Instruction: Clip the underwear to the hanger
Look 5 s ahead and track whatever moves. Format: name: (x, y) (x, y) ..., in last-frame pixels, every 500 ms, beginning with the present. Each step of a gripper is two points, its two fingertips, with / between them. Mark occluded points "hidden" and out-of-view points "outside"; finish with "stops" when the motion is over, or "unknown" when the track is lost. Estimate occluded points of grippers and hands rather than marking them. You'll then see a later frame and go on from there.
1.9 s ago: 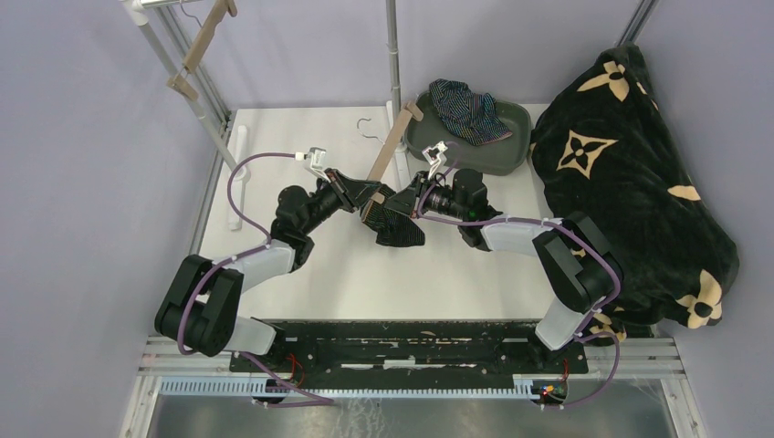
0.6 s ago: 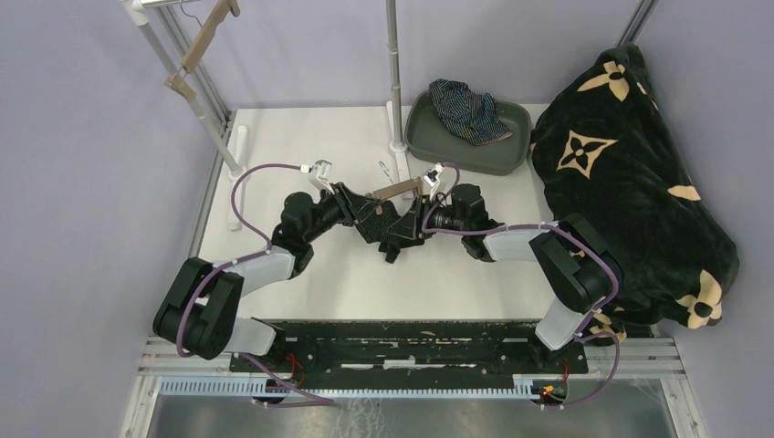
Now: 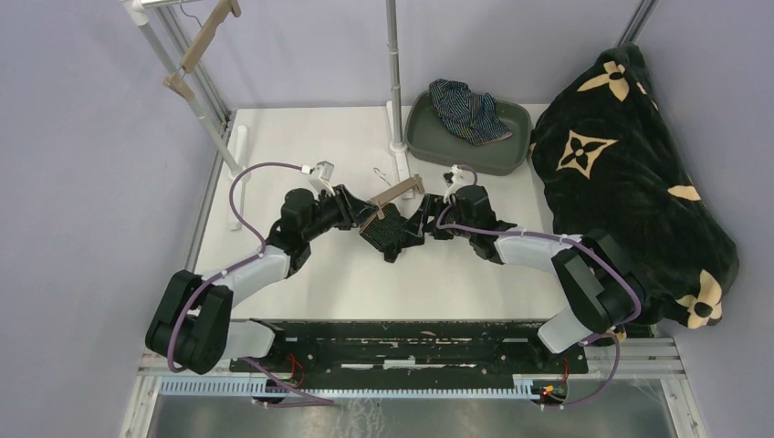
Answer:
wooden clip hanger: (392, 195) (395, 201) (392, 202) (391, 202) (391, 202) (390, 202) (389, 203) (389, 207) (389, 213) stops
black striped underwear: (392, 232) (393, 237) (392, 237) (392, 237) (392, 237) (392, 237) (395, 238) (403, 242) (411, 247) stops
robot's left gripper: (371, 208)/(378, 207) (360, 209)/(372, 209) (353, 190)/(368, 188) (354, 184)/(369, 182) (344, 182)/(359, 179) (344, 183)/(358, 180) (344, 183)/(359, 180) (340, 184)/(354, 181) (357, 184)/(367, 182) (372, 168)/(378, 166) (375, 166)/(380, 164)
robot's right gripper: (403, 226)/(423, 227) (403, 205)/(419, 212) (402, 195)/(414, 206) (389, 190)/(401, 200) (384, 195)/(396, 205) (381, 194)/(389, 200) (383, 195)/(385, 196) (386, 199)/(387, 200) (381, 210)/(383, 210) (380, 213)/(381, 213) (376, 216)/(377, 216)

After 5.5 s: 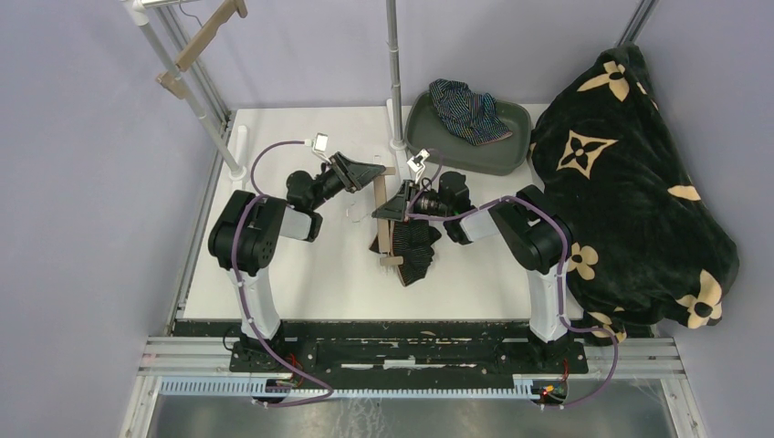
wooden clip hanger: (383, 217) (382, 215) (374, 227) (367, 238) (362, 250) (360, 258) (362, 258) (366, 254) (366, 245) (364, 254) (371, 232)
black striped underwear: (408, 249) (408, 248) (402, 256) (397, 264) (392, 272) (390, 278) (391, 278) (393, 276) (393, 275) (392, 275) (399, 256)
robot's left gripper: (380, 168)/(385, 167) (382, 167)/(383, 167) (380, 176)/(380, 176) (370, 188)/(371, 188) (366, 201)/(367, 200) (366, 206)/(367, 205) (368, 211)/(369, 211) (375, 201)/(376, 201) (374, 189)/(375, 189) (369, 206)/(370, 206) (372, 196)/(374, 196)
robot's right gripper: (374, 214)/(374, 214) (373, 214)/(374, 213) (387, 201)/(396, 199) (397, 219)/(415, 215) (386, 235)/(406, 228) (382, 237)/(401, 228) (398, 234)/(398, 234) (411, 198)/(415, 196) (394, 233)/(412, 224) (375, 259)/(392, 248) (392, 245)/(392, 245)

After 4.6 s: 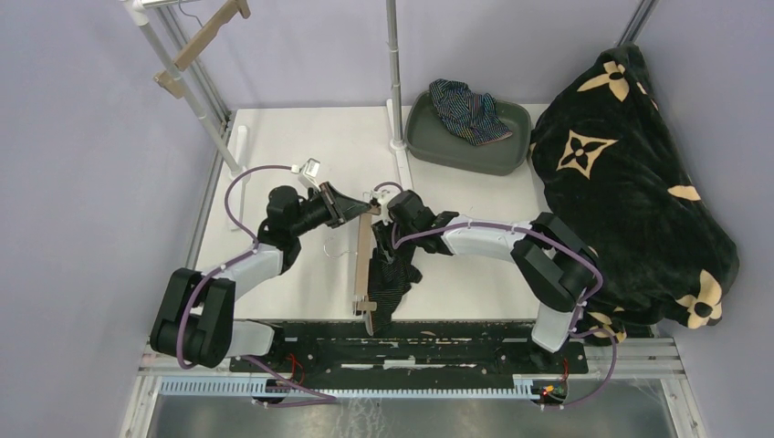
wooden clip hanger: (364, 258) (374, 222) (396, 162) (400, 238) (397, 245) (397, 241) (394, 238) (393, 237) (392, 241) stops
black striped underwear: (392, 275) (403, 248) (426, 187) (427, 246) (426, 252) (427, 249) (424, 248) (432, 253) (435, 258) stops
robot's left gripper: (368, 206)/(370, 206) (377, 174)/(378, 174) (401, 107)/(402, 107) (410, 191)/(411, 191) (403, 196)/(404, 195) (399, 191)/(399, 190) (393, 188)/(393, 187) (390, 189)/(391, 189) (391, 196)/(392, 195) stops
robot's right gripper: (378, 258)/(388, 252) (403, 223)/(403, 223) (437, 151)/(438, 151) (441, 201)/(467, 198) (428, 218)/(449, 214) (403, 215)/(419, 210) (411, 214)/(412, 214) (441, 205)/(441, 205) (467, 215)/(475, 217) (441, 183)/(466, 182) (431, 205)/(458, 202)

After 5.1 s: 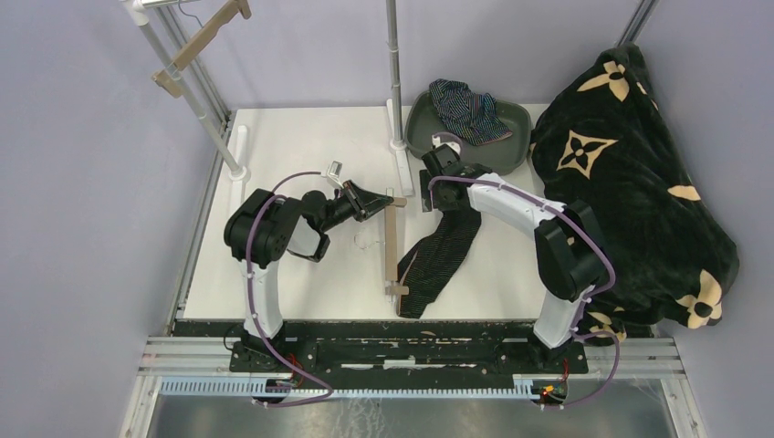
black striped underwear: (438, 259) (437, 258) (432, 251) (426, 247) (423, 246) (420, 251) (421, 257) stops
robot's right gripper: (431, 206)/(457, 203) (437, 221)/(447, 219) (443, 202)/(443, 202) (421, 191)/(421, 191) (417, 187)/(417, 187) (417, 186)/(419, 187) (418, 183)/(422, 184) (421, 200)/(429, 203) (422, 209)/(431, 212) stops

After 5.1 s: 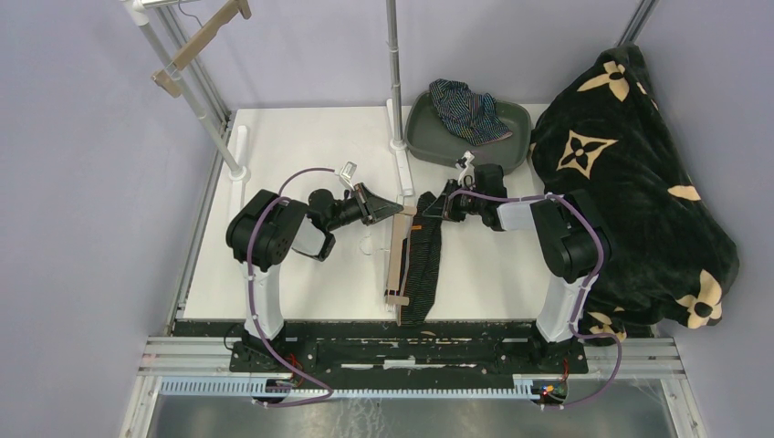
black striped underwear: (421, 258) (423, 255) (422, 248) stops
robot's right gripper: (424, 214)/(426, 214) (421, 199)/(421, 199) (427, 186)/(427, 186) stops

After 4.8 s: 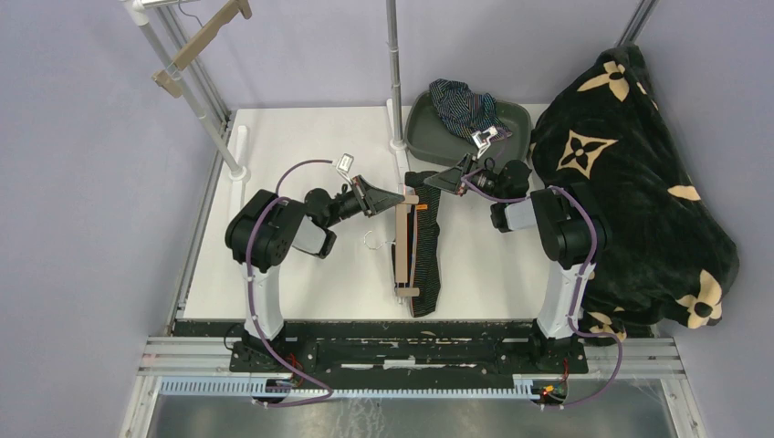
wooden clip hanger: (403, 246) (403, 244) (404, 246) (406, 246) (409, 246) (409, 246) (434, 240) (447, 238) (454, 238) stops
black striped underwear: (420, 244) (420, 244) (421, 244) (421, 244) (421, 244) (421, 244) (442, 233) (454, 230) (462, 233) stops
robot's right gripper: (426, 180)/(426, 180) (427, 180)/(427, 180) (427, 179)/(427, 179) (427, 178)/(427, 178) (427, 178)/(427, 178) (427, 178)/(427, 178) (429, 174)/(429, 174) (435, 178)/(435, 178) (466, 180)/(476, 187) (455, 195)/(478, 195) (447, 219)/(468, 215)

